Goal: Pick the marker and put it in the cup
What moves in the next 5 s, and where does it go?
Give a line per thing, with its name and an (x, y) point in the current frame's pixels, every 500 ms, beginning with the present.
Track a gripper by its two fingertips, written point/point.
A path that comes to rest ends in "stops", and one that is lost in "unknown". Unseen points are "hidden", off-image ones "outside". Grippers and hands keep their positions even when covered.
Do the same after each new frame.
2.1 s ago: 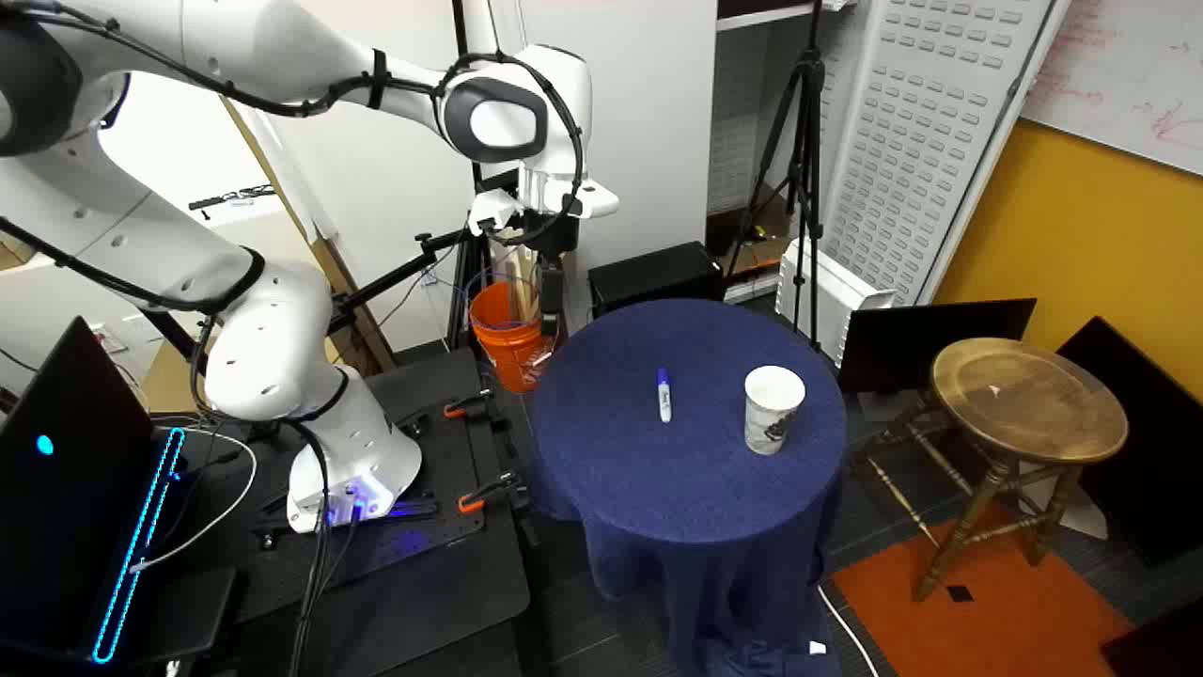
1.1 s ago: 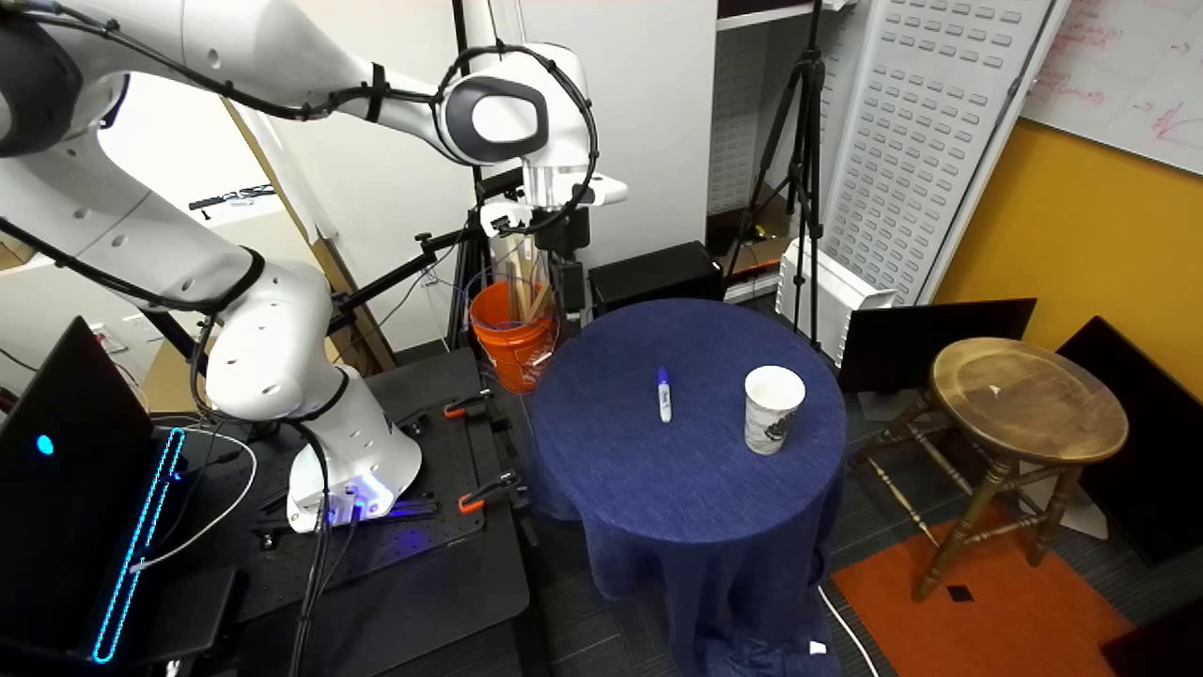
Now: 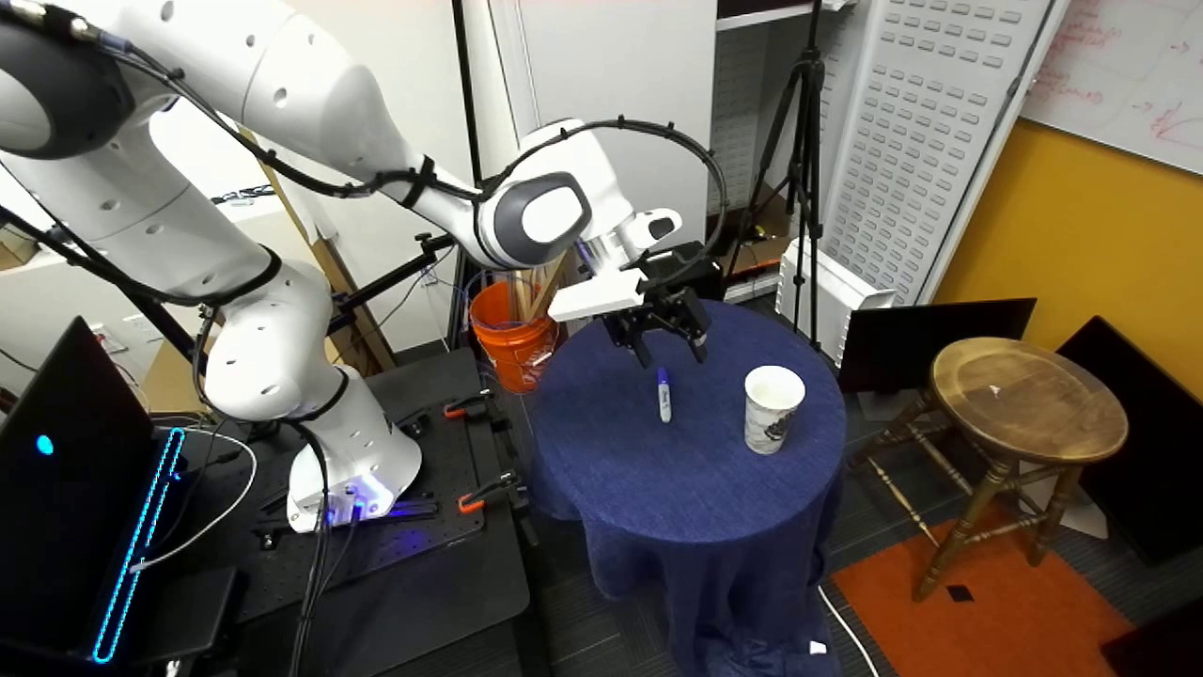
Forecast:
gripper: (702, 357)/(652, 363) (685, 344)/(634, 352) (675, 339)/(624, 347) (679, 344)/(629, 351) (674, 350)/(624, 356) (676, 357)/(627, 365) (692, 354)/(646, 364) (691, 360)/(647, 368) (693, 373)/(649, 377) stops

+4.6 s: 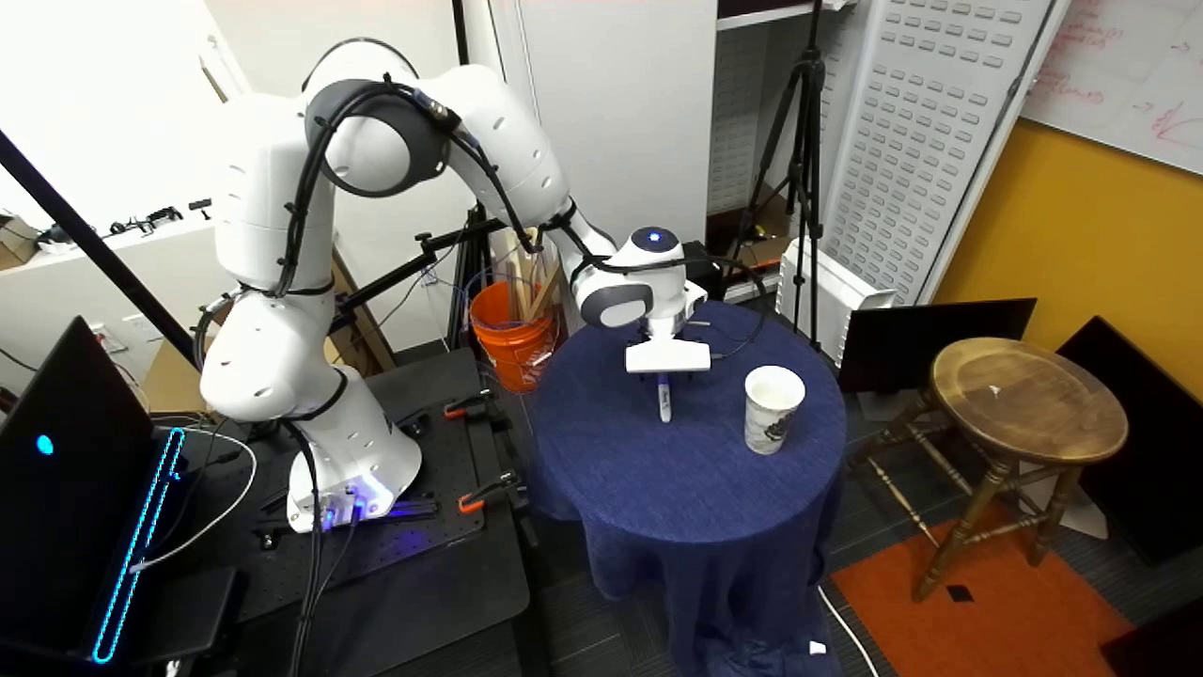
white marker with blue cap: (664, 395) (664, 395) (664, 395) (664, 395) (665, 395) (665, 393) (665, 385) (671, 373) (691, 364) (711, 359) (715, 362)
gripper: (689, 377)/(646, 379) (687, 378)/(644, 381) (685, 382)/(644, 384) (677, 386)/(655, 387) (678, 386)/(656, 388) (673, 387)/(662, 387) (673, 382)/(661, 382) (679, 364)/(667, 365) (704, 350)/(692, 352) (725, 347)/(713, 350) (730, 347)/(718, 352)

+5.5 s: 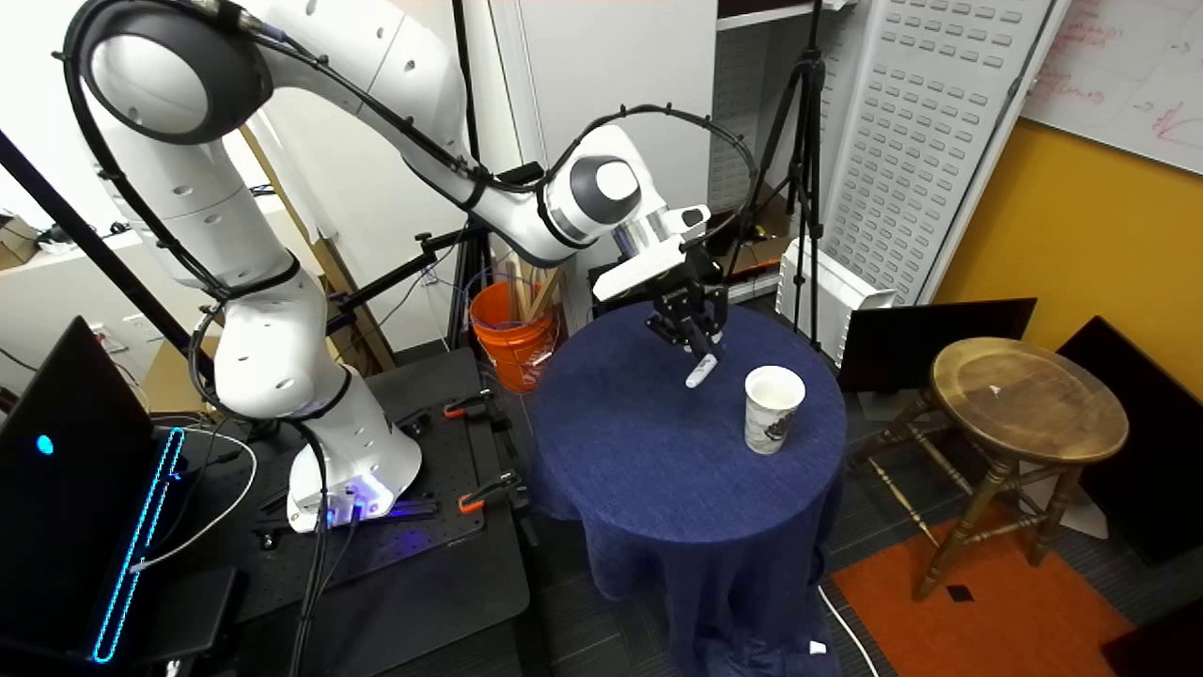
white marker with blue cap: (707, 365) (710, 372) (752, 374) (773, 372) (776, 373) (775, 380) hidden hidden hidden hidden hidden
gripper: (720, 356)/(707, 361) (724, 370)/(708, 375) (760, 375)/(744, 381) (784, 372)/(769, 379) (789, 369)/(775, 376) (783, 380)/(769, 387) (785, 382)/(771, 387) (789, 377)/(774, 383) (804, 368)/(764, 384) (811, 357)/(757, 377) (815, 327)/(759, 350)

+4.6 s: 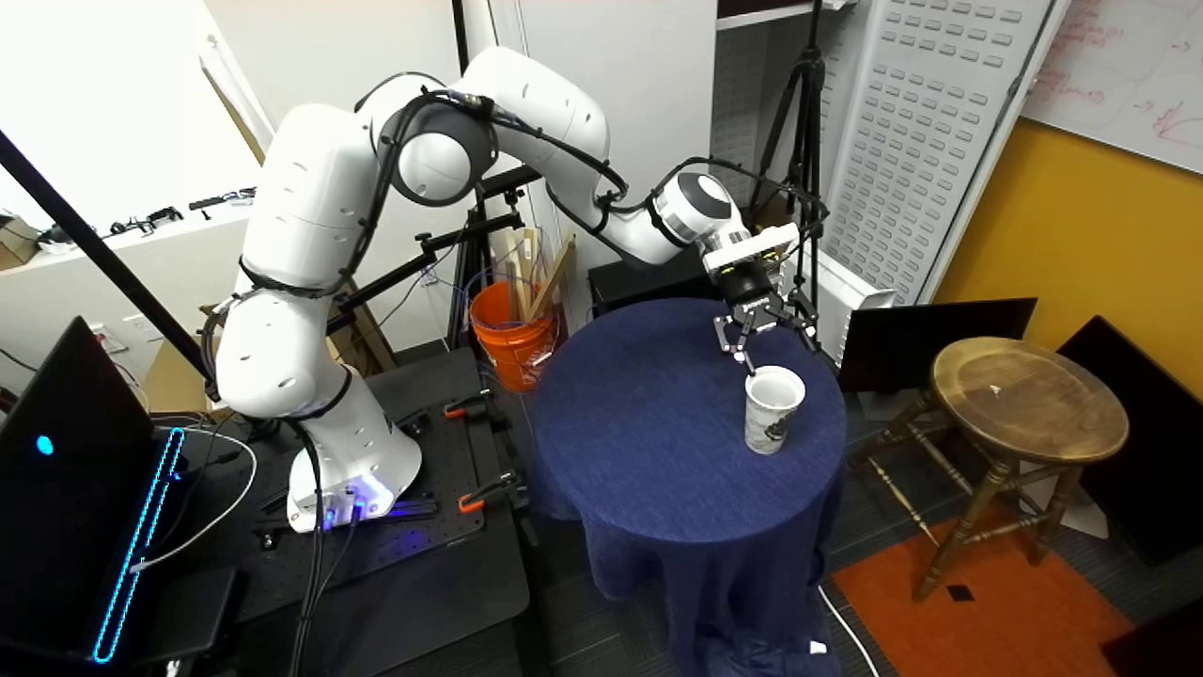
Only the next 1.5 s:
gripper: (811, 355)/(756, 374) (816, 318)/(760, 342) (815, 283)/(762, 315) (806, 269)/(760, 298)

